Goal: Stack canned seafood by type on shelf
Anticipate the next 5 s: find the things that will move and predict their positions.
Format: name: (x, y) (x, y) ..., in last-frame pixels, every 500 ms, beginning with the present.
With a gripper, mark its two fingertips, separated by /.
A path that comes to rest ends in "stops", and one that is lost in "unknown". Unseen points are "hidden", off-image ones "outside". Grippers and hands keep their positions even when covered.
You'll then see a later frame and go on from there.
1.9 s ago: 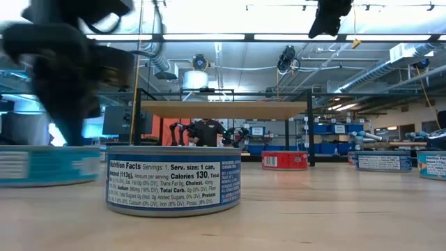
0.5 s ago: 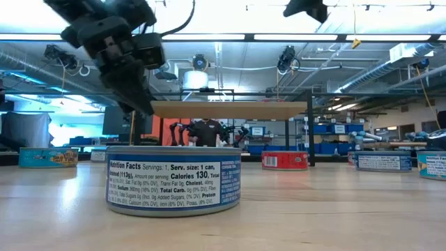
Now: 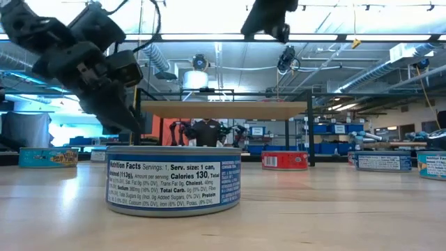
teal tuna can: hidden hidden hidden hidden (159, 138) (160, 139) (157, 142) (149, 143) (141, 144) stops
robot's left gripper: (140, 130)/(140, 130) (152, 142)/(152, 142) (155, 147)/(155, 147) (156, 157)/(156, 157) (160, 158)/(160, 158) (160, 154)/(160, 154) (161, 150)/(161, 150) (163, 141)/(163, 141) (154, 119)/(154, 119) (124, 85)/(122, 79) (126, 99)/(120, 77)
robot's right gripper: (243, 36)/(243, 36) (235, 115)/(235, 115) (177, 152)/(177, 152) (170, 154)/(170, 154) (167, 124)/(167, 125) (170, 105)/(171, 106) (168, 103)/(168, 103) (166, 100)/(169, 104) (166, 76)/(173, 91) (169, 82)/(179, 100) (205, 80)/(210, 95)

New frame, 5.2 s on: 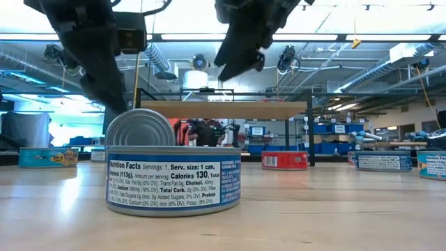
teal tuna can: (140, 144) (140, 144) (130, 146) (121, 146) (111, 145) (101, 144) (100, 144) (107, 141) (124, 124) (142, 107) hidden
robot's left gripper: (126, 117)/(122, 96) (127, 134)/(124, 122) (160, 62)/(159, 60) (161, 48)/(161, 48) (130, 51)/(130, 51) (92, 101)/(103, 95) (77, 125)/(98, 121) (88, 138)/(110, 135) (97, 141)/(109, 138) (109, 133)/(118, 127) (179, 16)/outside
robot's right gripper: (218, 64)/(222, 79) (221, 50)/(226, 65) (224, 47)/(228, 61) (232, 23)/(238, 39) (233, 22)/(238, 38) (232, 21)/(237, 37) (231, 20)/(236, 37) (231, 20)/(236, 37) (229, 18)/(234, 34) (228, 17)/(234, 34) outside/(237, 14)

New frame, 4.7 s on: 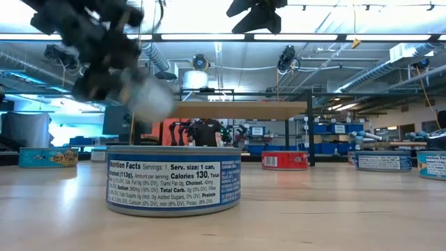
teal tuna can: (149, 100) hidden (203, 32) (214, 52) (226, 71) (237, 91) (233, 90) (229, 94) stops
robot's left gripper: (139, 94)/(146, 79) outside (197, 36)/(198, 22) (220, 62)/(226, 50) (232, 88)/(239, 78) (228, 93)/(237, 81) (222, 86)/(232, 76) (211, 93)/(221, 87) (218, 50)/(218, 50) (233, 28)/(233, 28) (222, 2)/(222, 2)
robot's right gripper: (229, 15)/(234, 32) outside outside outside outside outside outside outside outside (247, 1)/(247, 2) (231, 40)/(232, 41)

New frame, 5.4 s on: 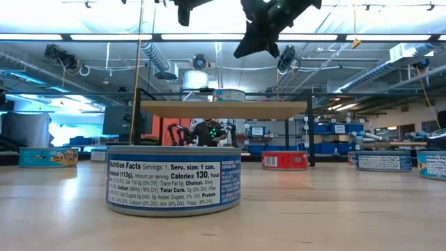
teal tuna can: (229, 96) (229, 96) (228, 97) (228, 97) (227, 98) (226, 99) (225, 100) (224, 101) stops
robot's left gripper: outside (212, 5)/(212, 5) (205, 1)/(205, 1) (205, 5)/(205, 5) (205, 7)/(205, 7) (205, 11)/(205, 10) (204, 13)/(204, 12) (204, 14)/(204, 13) stops
robot's right gripper: (234, 55)/(235, 55) (228, 73)/(228, 73) (225, 88)/(226, 88) (221, 96)/(221, 96) (216, 97)/(216, 97) (225, 68)/(225, 68) (227, 91)/(227, 91) (224, 93)/(224, 93) (234, 93)/(234, 93) (235, 97)/(235, 97) (237, 97)/(237, 97)

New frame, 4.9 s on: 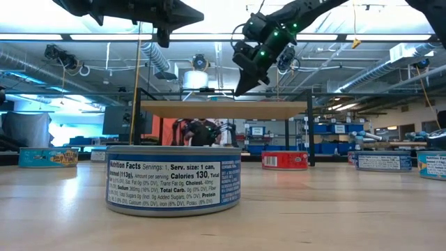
blue tuna can: (383, 161) (383, 161) (383, 161) (383, 161) (383, 161) (383, 161) (383, 161) (383, 161) (377, 161) (338, 127) (320, 114)
robot's right gripper: (235, 95)/(235, 95) (232, 96)/(232, 96) (230, 79)/(230, 79) (223, 41)/(223, 41) (261, 45)/(261, 45) (357, 48)/(357, 48) (375, 116)/(374, 116) (380, 156)/(380, 152) (379, 158)/(379, 158) (333, 89)/(333, 89) (313, 79)/(313, 79)

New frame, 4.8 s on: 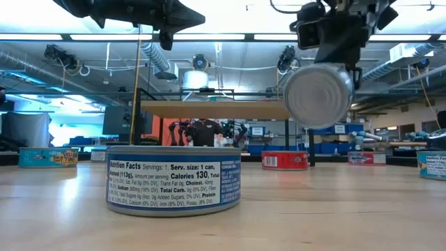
blue tuna can: (319, 96) (321, 142) (319, 142) (316, 142) (310, 142) (306, 144) (308, 144) (317, 144) (328, 144) (329, 144) (325, 144)
robot's left gripper: (205, 19)/(205, 19) (205, 22)/(205, 21) (205, 22)/(205, 22) (205, 23)/(205, 23) (205, 24)/(205, 23) (205, 23)/(205, 23) (205, 23)/(205, 23) (202, 10)/(202, 10) (217, 15)/(217, 15) (243, 38)/(243, 37) (270, 56)/(260, 42)
robot's right gripper: (317, 64)/(317, 64) (315, 107)/(315, 107) (303, 96)/(303, 96) (304, 101)/(304, 101) (300, 109)/(300, 109) (299, 118)/(302, 123) (282, 100)/(292, 123) (294, 66)/(298, 77) (365, 56)/(366, 58) (401, 126)/(401, 127) (386, 121)/(387, 121)

